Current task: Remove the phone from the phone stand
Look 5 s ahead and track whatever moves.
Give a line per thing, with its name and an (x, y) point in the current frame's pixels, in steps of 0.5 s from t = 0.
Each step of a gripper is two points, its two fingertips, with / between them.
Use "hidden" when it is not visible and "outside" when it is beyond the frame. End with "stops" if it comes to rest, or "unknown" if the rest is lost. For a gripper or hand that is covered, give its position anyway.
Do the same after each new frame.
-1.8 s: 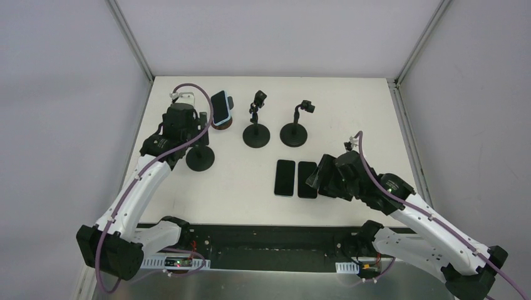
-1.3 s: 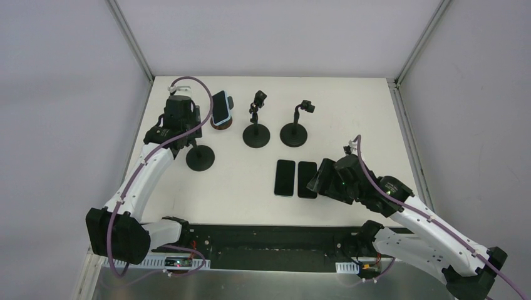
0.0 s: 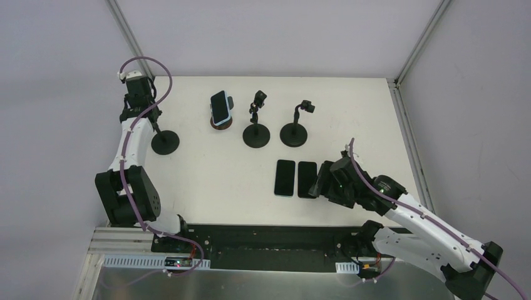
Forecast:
robot's left gripper: (144, 112)/(150, 110) (131, 118)/(154, 108) (142, 133)/(167, 122) (198, 149)/(222, 145) (195, 140)/(217, 131) (190, 127)/(211, 116) (204, 121)/(222, 112) (212, 122)/(229, 112) (215, 119)/(232, 109) stops
robot's right gripper: (310, 191)/(333, 199) (321, 189)/(344, 197) (321, 190)/(345, 197) (317, 190)/(340, 197) (315, 193)/(338, 200) stops

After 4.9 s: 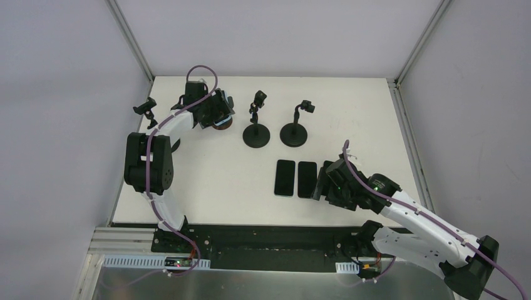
phone in light blue case: (221, 108) (221, 108) (221, 110) (220, 112) (219, 114) (220, 114) (222, 113) (222, 112) (224, 129) (240, 165) (248, 169)
robot's left gripper: (218, 121)/(234, 111) (219, 120)/(232, 112) (218, 122)/(232, 114) (217, 120)/(231, 113) (215, 125)/(229, 118) (215, 126)/(230, 119) (218, 122)/(232, 115) (217, 119)/(231, 112) (218, 144)/(232, 138) (230, 181)/(246, 178) (238, 183)/(256, 182)

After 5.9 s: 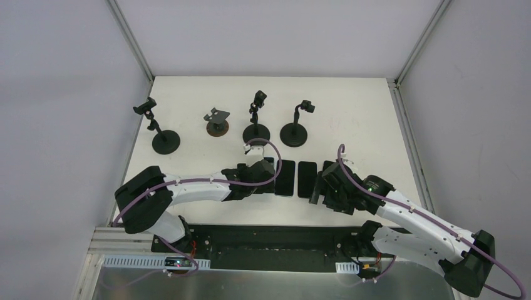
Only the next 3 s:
robot's left gripper: (254, 183)/(272, 183) (254, 183)/(272, 183) (250, 183)/(272, 183) (247, 182)/(271, 183) (240, 165)/(265, 169) (186, 150)/(214, 148) (147, 165)/(178, 158)
robot's right gripper: (311, 201)/(334, 208) (311, 201)/(334, 208) (311, 202)/(334, 208) (310, 202)/(334, 208) (307, 196)/(330, 204) (319, 164)/(336, 180) (356, 153)/(372, 170)

